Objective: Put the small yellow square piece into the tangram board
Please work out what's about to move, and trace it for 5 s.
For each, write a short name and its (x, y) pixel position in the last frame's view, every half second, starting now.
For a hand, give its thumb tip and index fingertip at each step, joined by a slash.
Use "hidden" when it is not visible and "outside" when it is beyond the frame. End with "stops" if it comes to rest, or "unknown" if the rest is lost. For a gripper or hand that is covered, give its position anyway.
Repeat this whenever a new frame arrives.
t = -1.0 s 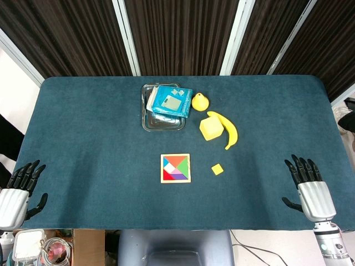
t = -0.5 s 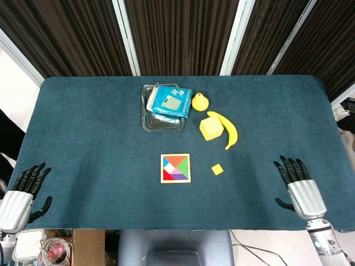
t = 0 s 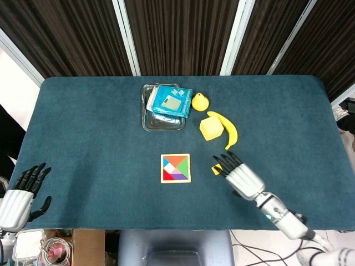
small yellow square piece: (217, 169) hidden (217, 169) (217, 169) (217, 169) (205, 168) (190, 166) hidden hidden hidden hidden
left robot hand: (49, 197)/(50, 168) (44, 196)/(44, 167) (45, 196)/(45, 167) (45, 195)/(45, 166) (44, 195)/(44, 167) (43, 195)/(42, 166) (41, 195)/(40, 166) (39, 195)/(38, 166) stops
right robot hand: (233, 192)/(214, 167) (217, 175)/(205, 161) (218, 173)/(209, 162) (219, 173)/(210, 162) (219, 173)/(210, 162) (206, 172)/(198, 161) (187, 170)/(178, 160) (175, 171)/(167, 162) (170, 171)/(161, 163) (169, 171)/(160, 162) (174, 175)/(157, 157)

